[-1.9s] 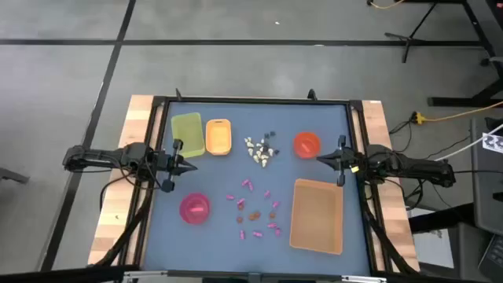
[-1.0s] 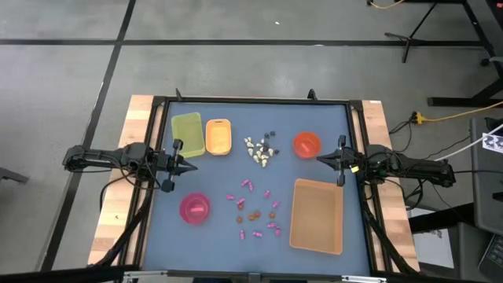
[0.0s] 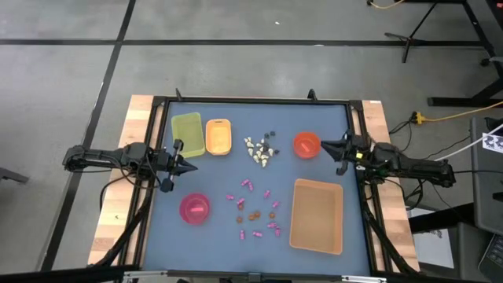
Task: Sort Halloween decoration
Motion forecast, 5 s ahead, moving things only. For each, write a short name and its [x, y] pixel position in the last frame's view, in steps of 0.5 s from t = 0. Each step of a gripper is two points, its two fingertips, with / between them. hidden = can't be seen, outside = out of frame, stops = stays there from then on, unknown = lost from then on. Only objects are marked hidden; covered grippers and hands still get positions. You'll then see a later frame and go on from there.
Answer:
robot's right gripper: [321, 144]/[322, 141] [319, 140]/[321, 131] [295, 125]/[302, 114] [277, 123]/[282, 114] [272, 131]/[275, 121] [270, 136]/[272, 126] [271, 137]/[273, 130] [271, 135]/[272, 131] [271, 133]/[272, 129] [282, 133]/[282, 129] [300, 146]/[300, 142]

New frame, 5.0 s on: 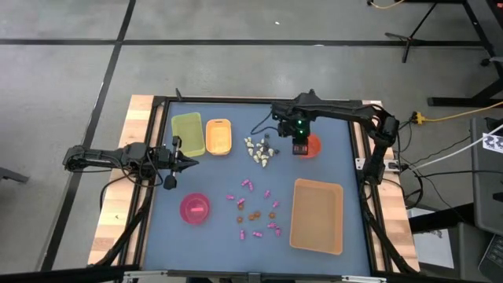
robot's left gripper: [198, 163]/[198, 163] [197, 162]/[197, 162] [192, 154]/[192, 157] [201, 141]/[201, 149] [236, 125]/[239, 133] [260, 132]/[261, 140] [258, 142]/[256, 149] [254, 147]/[252, 153] [253, 152]/[251, 158] stops
robot's right gripper: [300, 146]/[300, 142] [309, 146]/[309, 140] [310, 148]/[310, 138] [309, 146]/[310, 136] [314, 147]/[316, 137] [317, 150]/[319, 139] [312, 147]/[313, 137] stops

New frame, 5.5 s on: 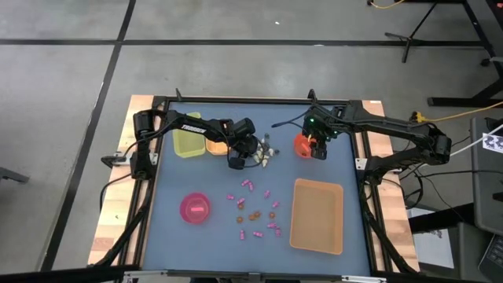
white ghost decoration: hidden hidden hidden hidden hidden [201, 134] [194, 134] [191, 134] hidden hidden hidden
robot's left gripper: [252, 153]/[251, 156] [252, 152]/[252, 156] [253, 146]/[252, 149] [236, 140]/[236, 144] [218, 137]/[218, 141] [205, 134]/[205, 137] [195, 134]/[196, 138] [192, 134]/[192, 138] [191, 132]/[193, 139] [204, 125]/[207, 132] [217, 135]/[220, 141]
robot's right gripper: [310, 146]/[311, 136] [310, 146]/[311, 136] [310, 146]/[311, 136] [310, 146]/[311, 136] [308, 146]/[310, 135] [309, 146]/[310, 135] [309, 146]/[310, 135] [309, 145]/[310, 135] [308, 145]/[310, 135] [296, 138]/[299, 127] [277, 125]/[280, 114]

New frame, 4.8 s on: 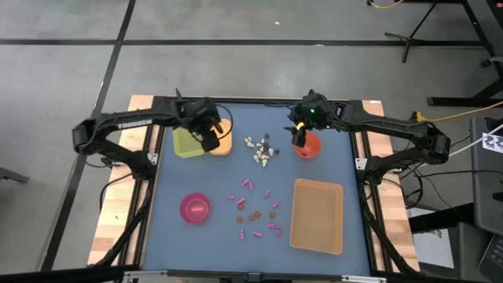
robot's left gripper: [214, 130]/[217, 136] [227, 143]/[229, 150] [231, 148]/[232, 155] [231, 149]/[232, 156] [231, 149]/[232, 156] [231, 148]/[233, 156] [231, 148]/[233, 156] [231, 148]/[233, 156] [233, 147]/[235, 154] [234, 143]/[236, 151] [234, 142]/[236, 150]
robot's right gripper: [284, 128]/[287, 117] [267, 124]/[270, 114] [265, 136]/[267, 127] [265, 140]/[267, 130] [265, 141]/[267, 132] [265, 140]/[266, 135] [265, 139]/[266, 135] [270, 136]/[271, 132] [282, 138]/[282, 134] [292, 143]/[293, 138] [307, 148]/[308, 143]

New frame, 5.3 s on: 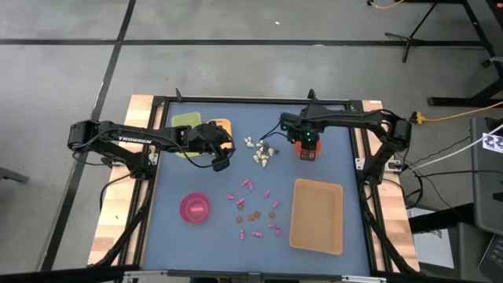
robot's left gripper: [234, 142]/[236, 150] [234, 142]/[236, 150] [245, 137]/[247, 144] [261, 146]/[262, 154] [262, 154]/[263, 161] [262, 155]/[263, 162] [259, 156]/[260, 163] [257, 158]/[258, 165] stops

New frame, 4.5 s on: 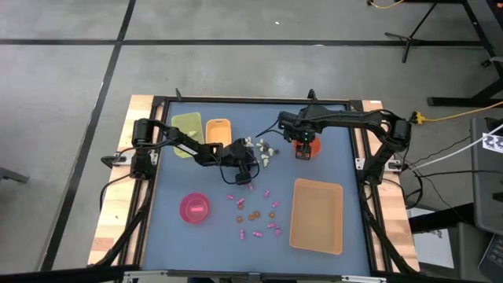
white ghost decoration: [256, 159] [256, 159] [249, 156] [242, 153] [236, 150] stops
robot's left gripper: [257, 160]/[258, 164] [257, 160]/[257, 163] [253, 149]/[253, 153] [217, 139]/[218, 142] [192, 143]/[194, 146] [190, 139]/[194, 145] [193, 138]/[198, 145] stops
robot's right gripper: [303, 149]/[304, 138] [303, 149]/[304, 137] [303, 149]/[304, 137] [302, 149]/[304, 137] [302, 149]/[304, 137] [302, 149]/[304, 137] [291, 144]/[293, 133] [278, 148]/[278, 136] [276, 154]/[274, 143] [276, 157]/[275, 146] [275, 158]/[275, 148]

